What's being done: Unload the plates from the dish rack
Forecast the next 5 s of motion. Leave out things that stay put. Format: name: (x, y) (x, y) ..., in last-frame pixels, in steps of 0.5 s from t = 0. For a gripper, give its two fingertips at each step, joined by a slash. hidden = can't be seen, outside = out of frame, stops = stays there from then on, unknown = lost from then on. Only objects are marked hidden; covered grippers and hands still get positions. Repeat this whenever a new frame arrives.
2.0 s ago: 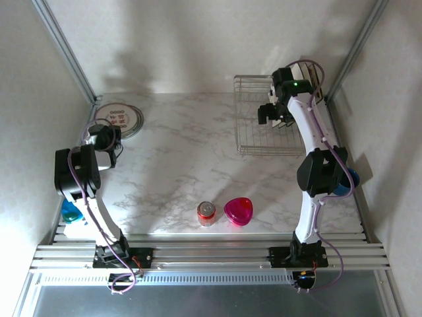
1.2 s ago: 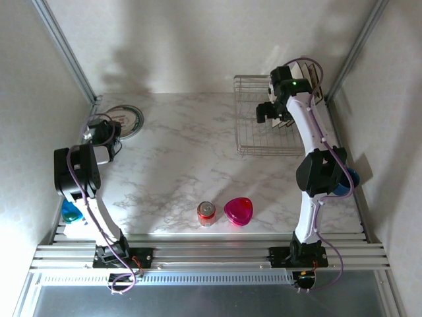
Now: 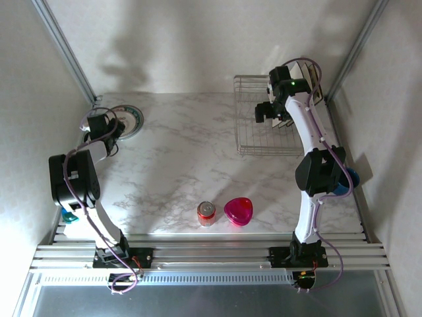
robot's left gripper: (109, 139)/(118, 125) (110, 140)/(120, 127) (112, 134)/(123, 122) (107, 140)/(124, 127) (111, 114)/(135, 109) (123, 117)/(147, 117) (127, 119)/(150, 119) stops
robot's right gripper: (262, 120)/(286, 118) (261, 120)/(284, 118) (261, 119)/(284, 118) (260, 119)/(284, 117) (268, 102)/(293, 100) (294, 94)/(319, 95) (290, 94)/(314, 94) (283, 92)/(305, 91) (286, 91)/(309, 91) (285, 92)/(306, 92) (289, 91)/(304, 92)

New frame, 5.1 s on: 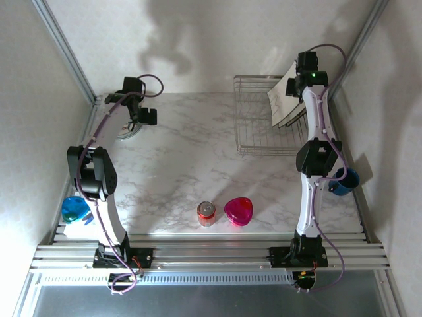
white square plate with dark rim: (286, 94) (285, 94) (284, 93) (285, 95) (296, 83) (289, 83) (260, 89) (245, 100) (236, 99) (223, 102) (211, 105)
robot's left gripper: (128, 120)/(151, 120) (128, 120)/(152, 120) (129, 120)/(152, 120) (131, 121)/(154, 122) (132, 123)/(155, 124) (133, 126)/(156, 127) (134, 126)/(157, 126) (137, 123)/(160, 122) (162, 111)/(180, 108) (184, 115)/(192, 109) (187, 110)/(190, 107)
robot's right gripper: (292, 91)/(303, 92) (295, 88)/(296, 88) (294, 87)/(296, 88) (296, 90)/(298, 90) (307, 78)/(309, 78) (302, 80)/(304, 80) (281, 96)/(282, 97) (265, 112)/(266, 113) (255, 114)/(256, 115) (236, 110)/(237, 111) (232, 113)/(232, 114)

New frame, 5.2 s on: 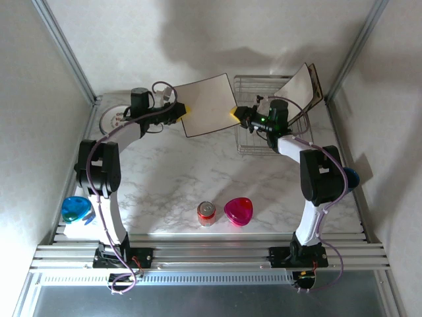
white square plate with dark rim: (206, 106) (202, 105) (198, 103) (194, 102) (184, 105) (174, 107) (171, 115) (171, 118) stops
robot's left gripper: (189, 113)/(191, 111) (189, 112)/(190, 111) (188, 114)/(188, 113) (177, 109)/(178, 108) (160, 112)/(160, 111) (169, 121)/(169, 120) (169, 130)/(170, 129) stops
robot's right gripper: (230, 112)/(231, 113) (230, 111)/(230, 113) (226, 103)/(231, 115) (241, 91)/(258, 100) (262, 99)/(285, 103) (262, 103)/(286, 104) (257, 100)/(281, 100) (252, 102)/(276, 101) stops

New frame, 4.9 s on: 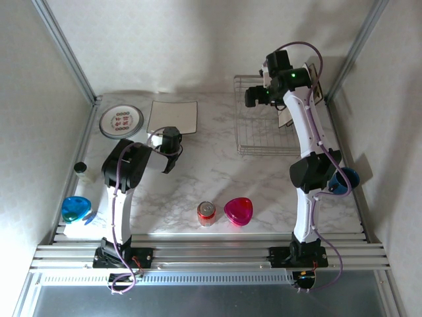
robot's left gripper: (172, 131)/(172, 128) (173, 133)/(173, 127) (173, 133)/(172, 118) (173, 134)/(173, 116) (173, 137)/(173, 118) (173, 141)/(173, 121) (173, 142)/(175, 123) (168, 149)/(176, 130) (139, 77)/(164, 70) (144, 109)/(167, 111) (147, 111)/(170, 113)
robot's right gripper: (251, 102)/(275, 101) (251, 102)/(275, 101) (251, 103)/(274, 102) (250, 104)/(274, 102) (249, 103)/(273, 102) (249, 104)/(272, 103) (250, 104)/(273, 103) (249, 105)/(272, 105) (273, 90)/(298, 91) (292, 92)/(316, 93) (295, 90)/(317, 90)

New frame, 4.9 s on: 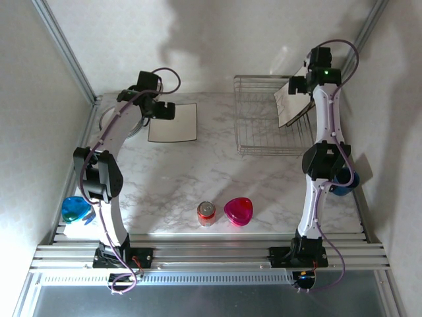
white square plate with dark rim: (294, 96) (294, 96) (294, 95) (292, 94) (290, 94) (290, 97) (295, 93) (292, 84) (274, 89) (253, 103) (240, 108)
robot's right gripper: (295, 89)/(318, 89) (295, 90)/(312, 91) (302, 89)/(310, 89) (304, 89)/(308, 89) (303, 86)/(304, 86) (303, 87)/(304, 87) (307, 84)/(309, 84) (309, 76)/(311, 76) (291, 80)/(293, 81) (272, 102)/(273, 103) (264, 116)/(264, 117)

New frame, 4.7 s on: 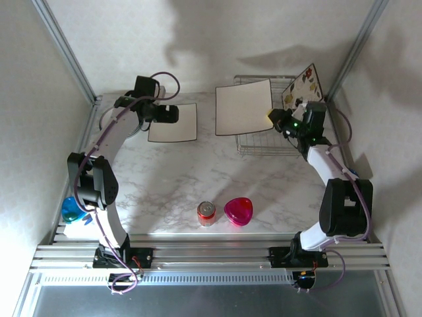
white square plate with dark rim: (244, 108) (237, 107) (225, 109) (217, 111) (214, 113) (209, 113) (198, 108) (187, 103) (178, 101) (171, 102) (168, 109)
robot's left gripper: (152, 115)/(174, 115) (160, 115)/(181, 115) (188, 115)/(200, 112) (195, 114)/(199, 113) (193, 113)/(195, 112) (192, 117)/(193, 116) (186, 115)/(186, 114) (176, 109)/(176, 109) (162, 115)/(162, 114) (165, 115)/(165, 114) (163, 124)/(163, 123)
robot's right gripper: (267, 113)/(268, 114) (261, 114)/(261, 115) (247, 116)/(248, 117) (241, 115)/(241, 115) (237, 115)/(238, 116) (232, 107)/(236, 120) (238, 100)/(247, 111) (255, 95)/(275, 101) (268, 107)/(293, 107) (268, 113)/(293, 113) (268, 117)/(292, 117)

